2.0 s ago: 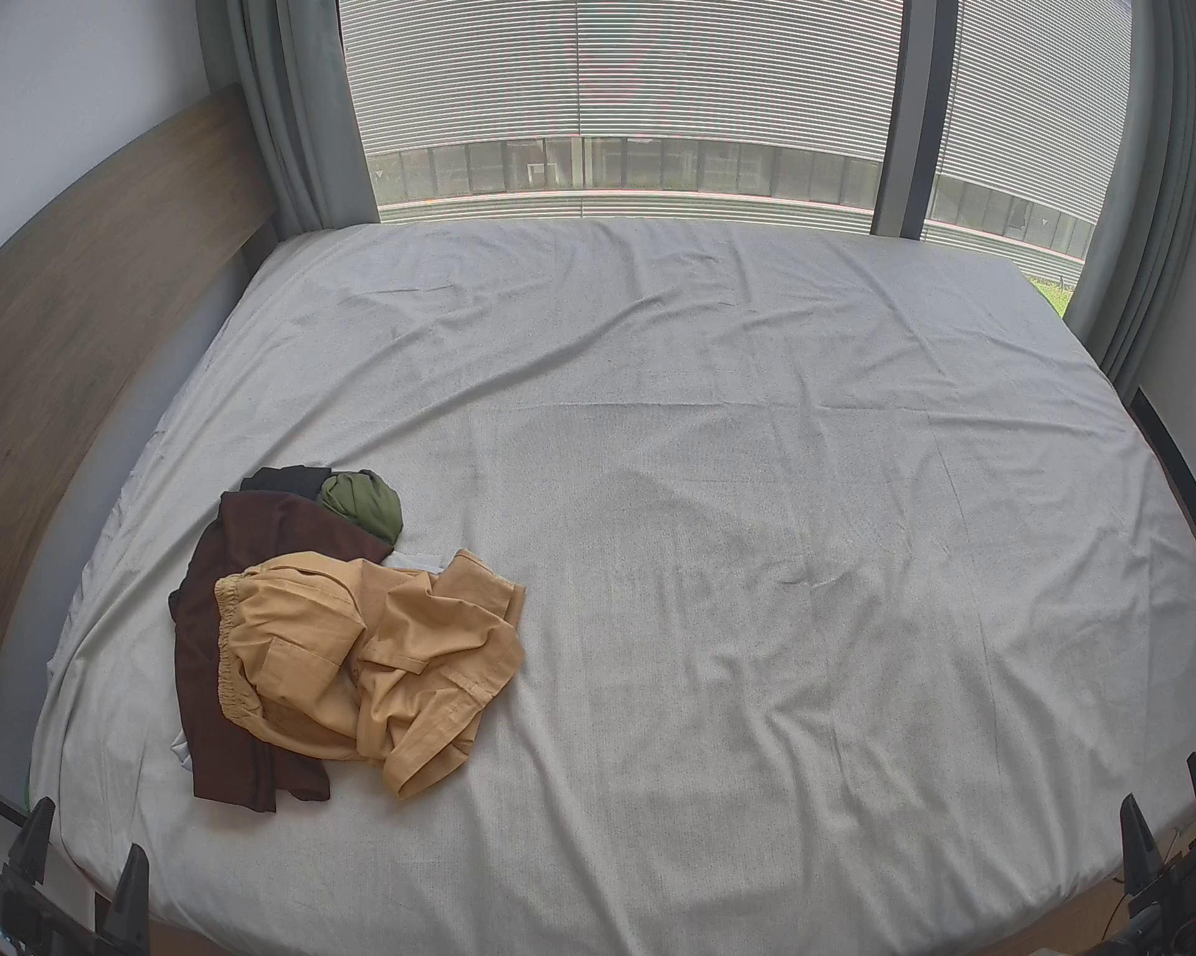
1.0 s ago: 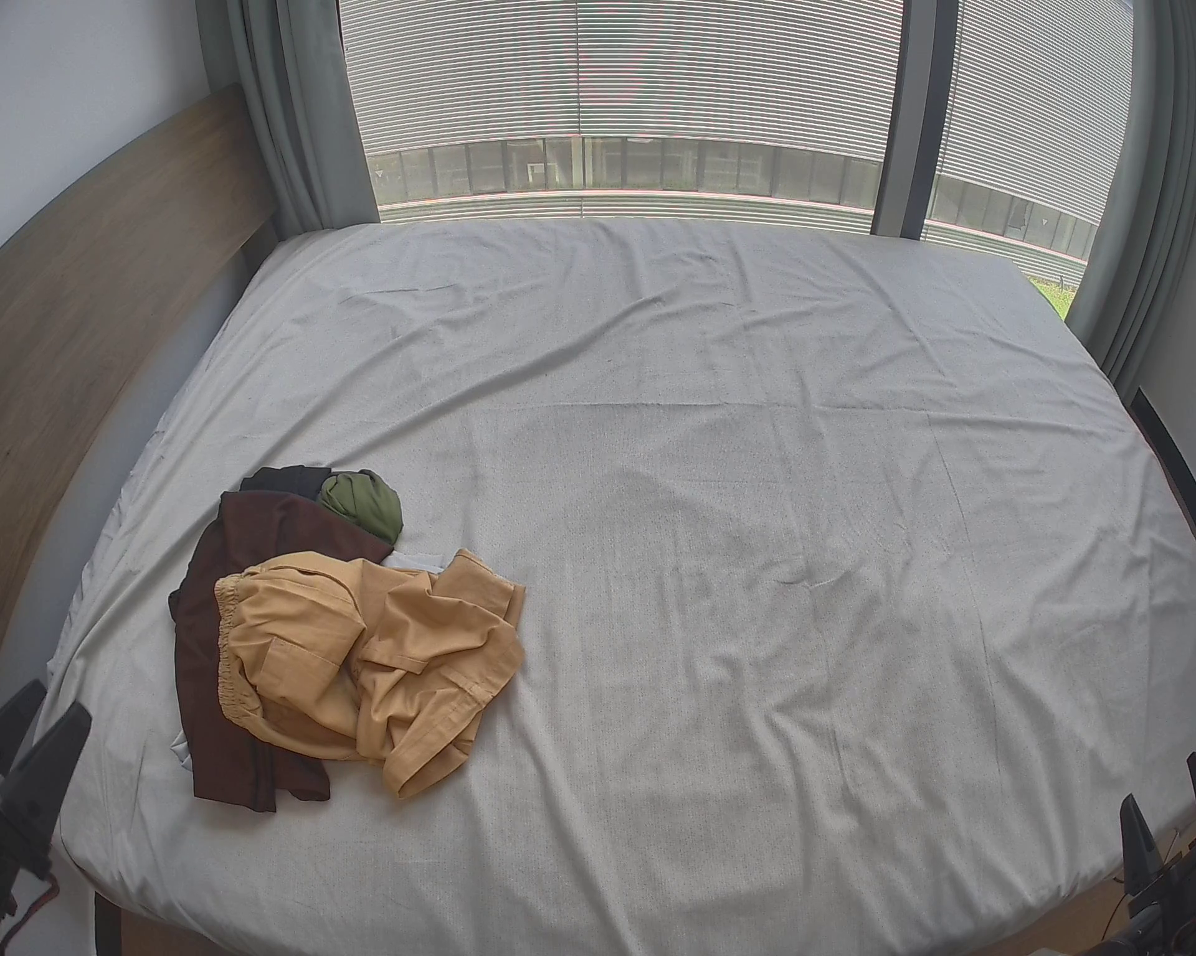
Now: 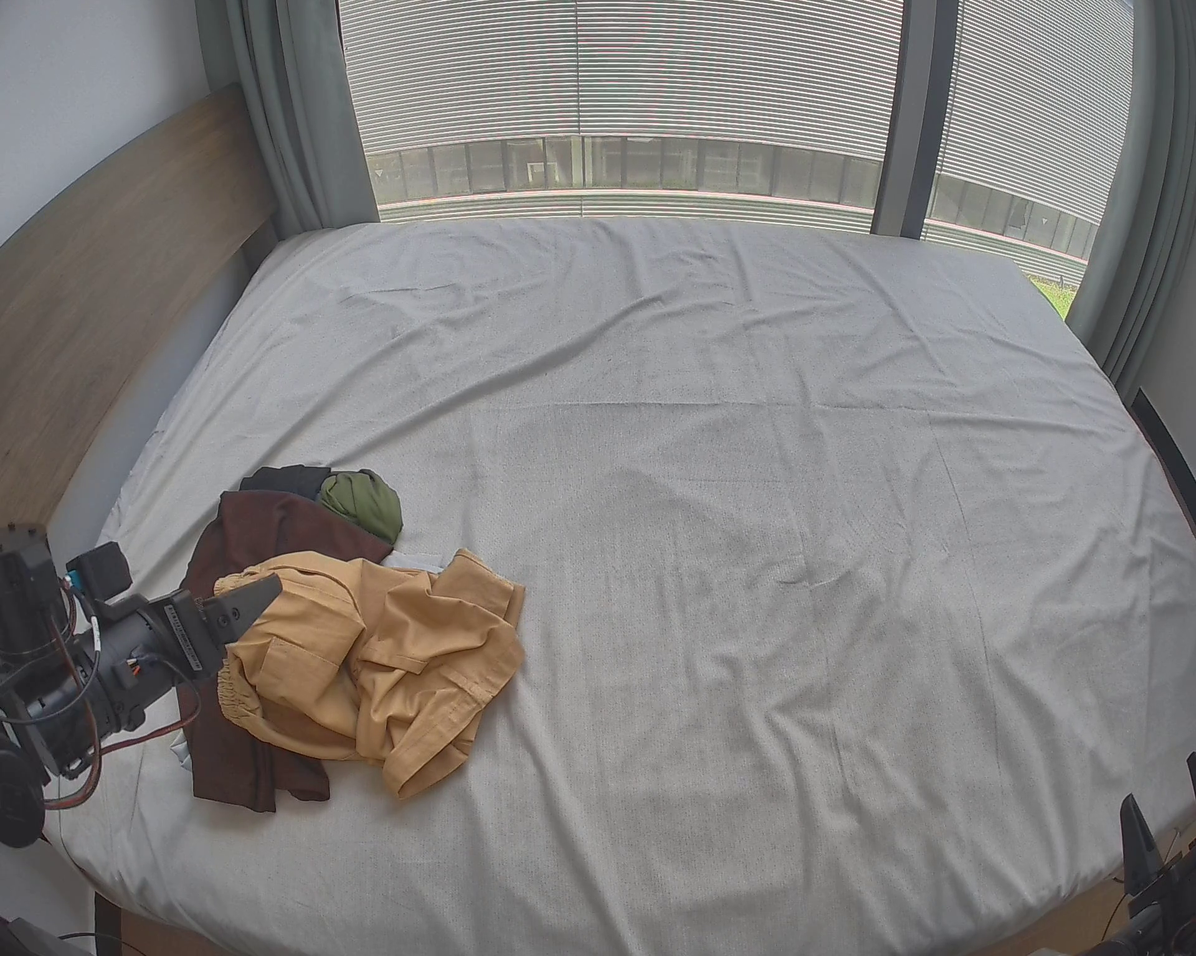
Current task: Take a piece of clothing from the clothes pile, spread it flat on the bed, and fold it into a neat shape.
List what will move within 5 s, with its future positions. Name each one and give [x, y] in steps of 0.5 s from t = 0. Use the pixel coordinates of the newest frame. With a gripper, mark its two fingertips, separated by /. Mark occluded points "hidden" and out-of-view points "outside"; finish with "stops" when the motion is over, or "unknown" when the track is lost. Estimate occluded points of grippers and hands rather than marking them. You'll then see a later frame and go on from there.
tan drawstring shorts: [372, 661] [372, 661] [372, 661] [374, 661] [376, 661] [380, 662] [381, 663] [381, 663] [383, 663] [386, 663] [409, 649]
robot's left gripper: [200, 601]/[273, 579] [207, 634]/[269, 608] [212, 630]/[269, 603] [211, 625]/[263, 597] [238, 609]/[282, 569] [264, 606]/[307, 563] [264, 589]/[308, 548] [275, 580]/[322, 548] [289, 590]/[339, 566] [318, 583]/[321, 581] [354, 537]/[356, 536]

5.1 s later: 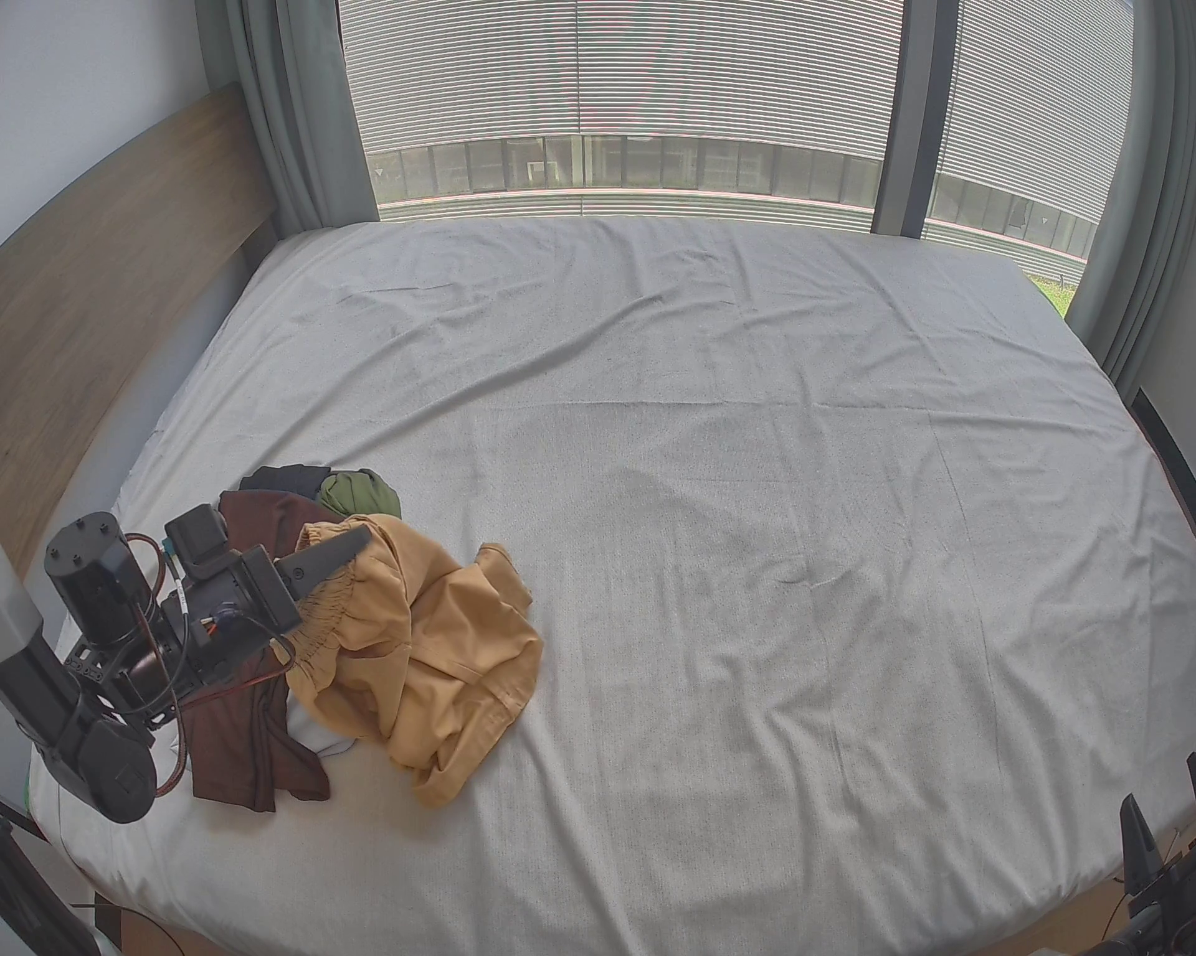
tan drawstring shorts: [415, 646] [450, 650] [488, 649] [514, 612] [543, 552] [587, 508] [585, 503] [587, 510] [577, 513] [570, 513] [564, 512]
robot's left gripper: [362, 533]/[365, 532] [371, 530]/[372, 530] [441, 525]/[443, 525] [493, 465]/[495, 465] [524, 325]/[525, 322] [545, 269]/[546, 264] [542, 258]/[543, 252] [546, 273]/[547, 268] [531, 275]/[532, 270] [519, 273]/[520, 269] [509, 268]/[510, 263]
robot's right gripper: [1134, 791]/[1194, 752] [1134, 791]/[1194, 752] [1134, 791]/[1194, 753] [1134, 791]/[1194, 753] [1134, 791]/[1193, 753] [1133, 791]/[1193, 753] [1133, 792]/[1193, 752] [1133, 792]/[1193, 752] [1136, 789]/[1194, 752] outside [1097, 563]/[1122, 570]

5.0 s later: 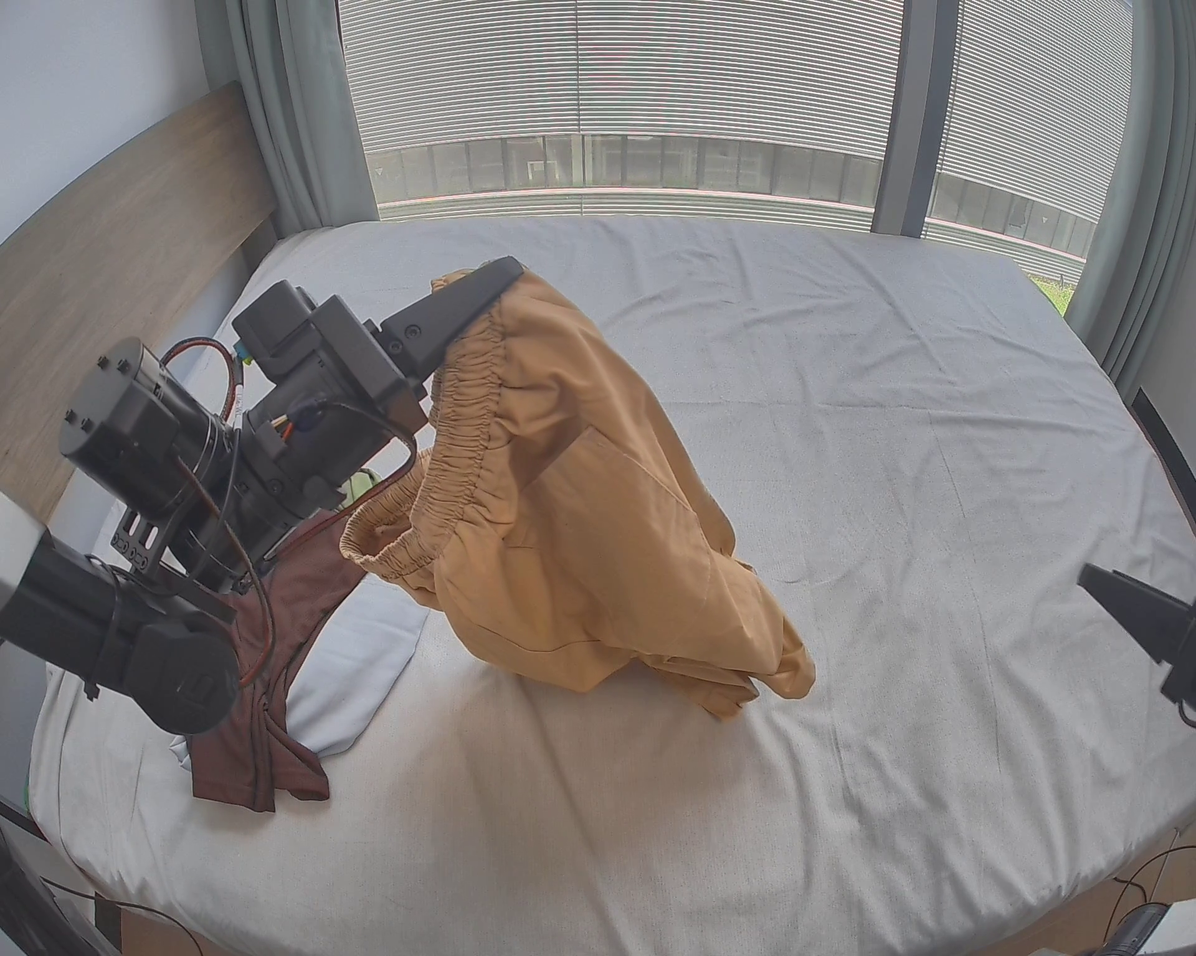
tan drawstring shorts: [564, 512] [557, 513] [555, 515] [555, 516] [555, 517] [561, 522] [581, 552] [594, 600] [586, 622] stops
robot's left gripper: [509, 268]/[510, 263] [496, 269]/[497, 265] [492, 274]/[493, 270] [494, 276]/[495, 272] [495, 277]/[496, 272] [495, 278]/[496, 274] [500, 293]/[501, 289] [496, 406]/[498, 403] [482, 430]/[484, 427] stops
robot's right gripper: [1097, 563]/[1122, 570] [934, 496]/[980, 537] [860, 543]/[899, 598] [820, 594]/[853, 652] [777, 622]/[806, 676] [798, 635]/[799, 639] [880, 533]/[881, 537] [876, 578]/[877, 581] [827, 710]/[832, 713] [821, 651]/[855, 682] [802, 620]/[836, 651]

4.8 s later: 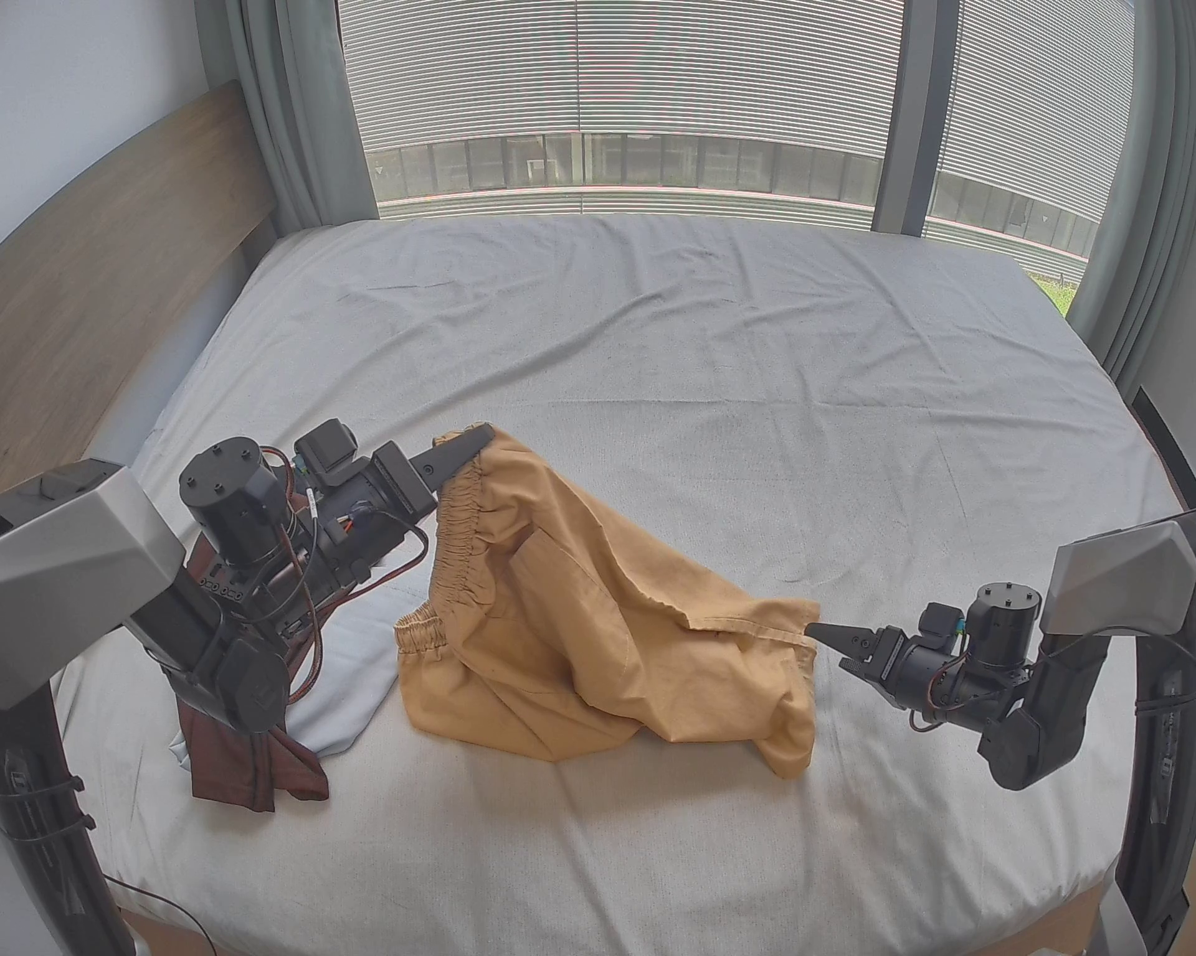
tan drawstring shorts: [585, 626] [585, 626] [585, 626] [585, 626] [586, 626] [588, 623] [599, 613] [620, 575] [645, 521] [653, 473] [659, 438]
robot's left gripper: [484, 432]/[486, 430] [493, 433]/[495, 431] [496, 434]/[498, 431] [493, 432]/[495, 430] [494, 432]/[496, 429] [493, 430]/[495, 428] [491, 425]/[493, 423] [480, 384]/[483, 382] [457, 321]/[459, 319] [410, 267]/[411, 264] [375, 253]/[376, 250]
robot's right gripper: [811, 624]/[845, 655] [789, 616]/[823, 645] [775, 614]/[808, 643] [767, 606]/[799, 635] [764, 621]/[794, 647] [780, 637]/[782, 638] [818, 604]/[819, 605] [859, 528]/[860, 529] [929, 403]/[929, 405] [1002, 319]/[1001, 321] [1035, 290]/[1034, 292]

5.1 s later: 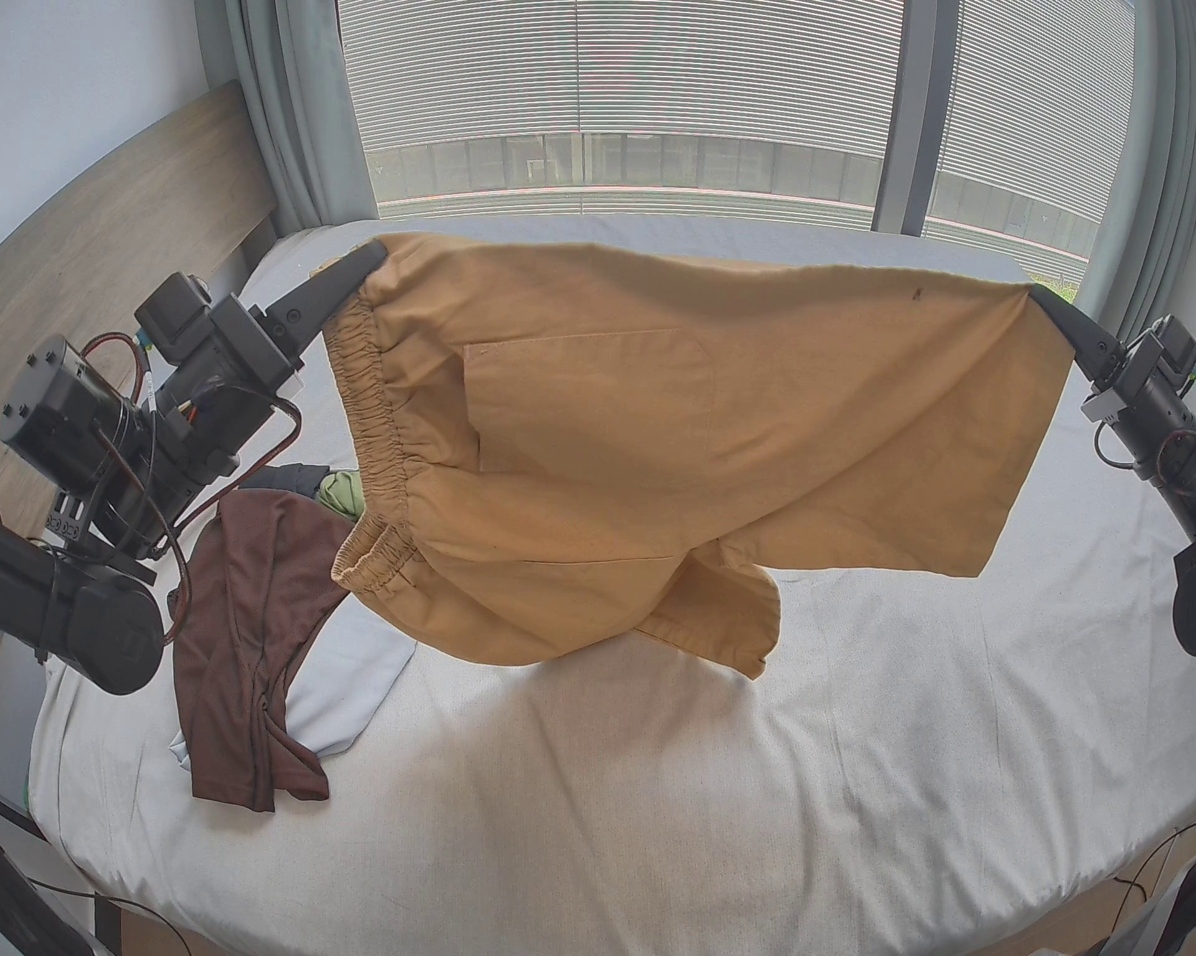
tan drawstring shorts: [660, 433] [666, 397] [688, 347] [719, 324] [752, 329] [730, 351] [705, 366] [671, 362] [647, 387] [640, 441] [633, 496]
robot's left gripper: [374, 250]/[375, 247] [383, 207]/[383, 204] [400, 152]/[400, 148] [435, 166]/[436, 163] [492, 197]/[494, 194] [462, 210]/[463, 208] [445, 207]/[447, 205] [417, 195]/[419, 194] [403, 206]/[405, 205] [414, 275]/[417, 274] [402, 353]/[404, 354]
robot's right gripper: [1039, 284]/[1039, 286] [1031, 231]/[1030, 233] [1027, 133]/[1026, 136] [1003, 71]/[1003, 74] [997, 60]/[997, 63] [973, 116]/[973, 119] [961, 167]/[961, 170] [943, 192]/[944, 195] [924, 243]/[925, 245] [919, 316]/[920, 319] [897, 390]/[898, 391]

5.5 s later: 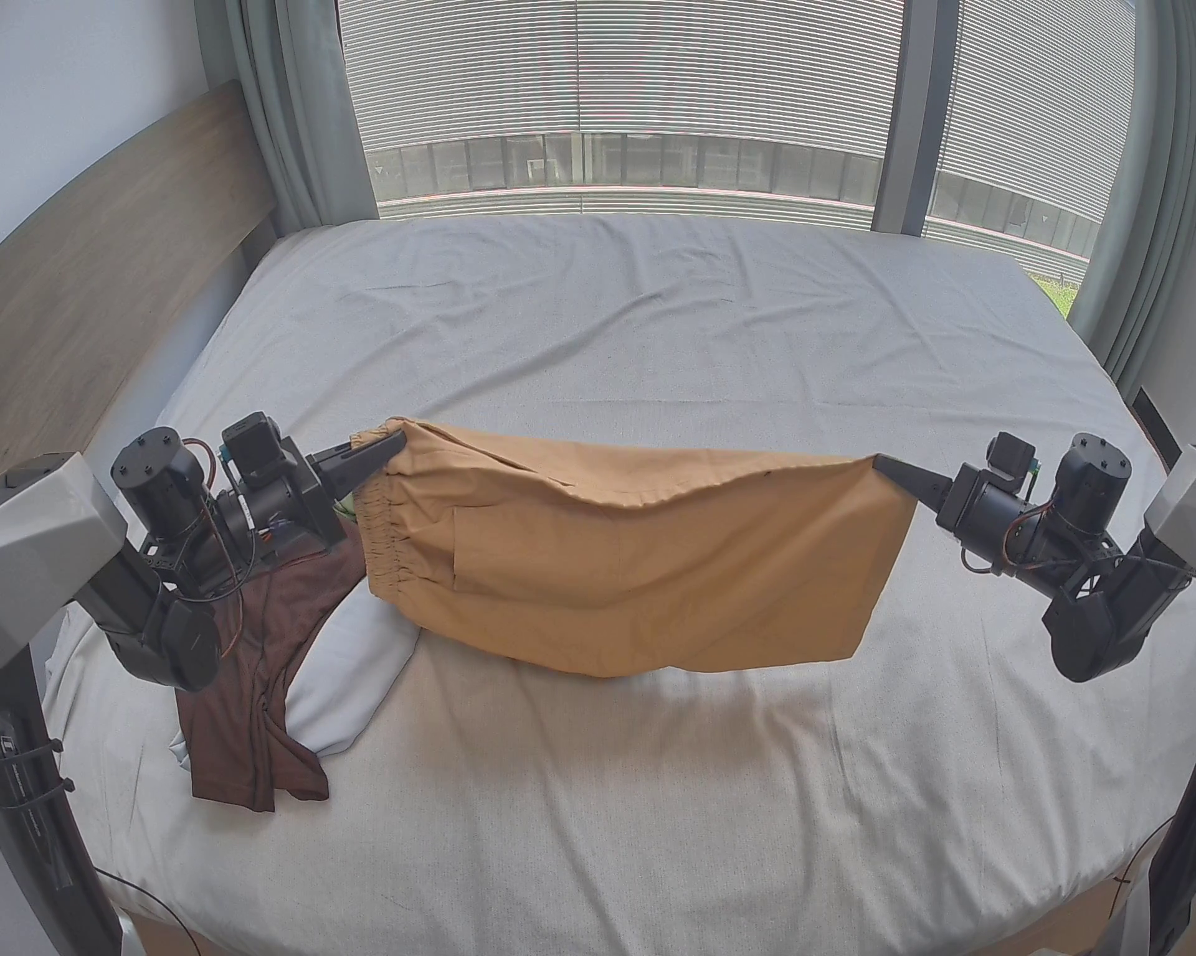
tan drawstring shorts: [626, 551] [619, 579] [611, 607] [607, 630] [603, 652] [600, 672] [599, 678] [598, 685] [598, 689] stops
robot's left gripper: [395, 432]/[398, 435] [382, 507]/[384, 509] [369, 566]/[371, 569] [368, 649]/[369, 652] [371, 720]/[372, 722] [375, 769]/[376, 771] [367, 785]/[385, 819] [344, 766]/[361, 804] [342, 748]/[358, 784] [341, 735]/[356, 773] [339, 737]/[355, 774]
robot's right gripper: [880, 456]/[881, 457] [866, 519]/[866, 519] [866, 591]/[867, 591] [856, 661]/[857, 660] [849, 728]/[850, 727] [845, 764]/[846, 763] [835, 795]/[858, 774] [845, 787]/[873, 761] [824, 776]/[857, 752] [824, 774]/[832, 769] [840, 815]/[842, 814]

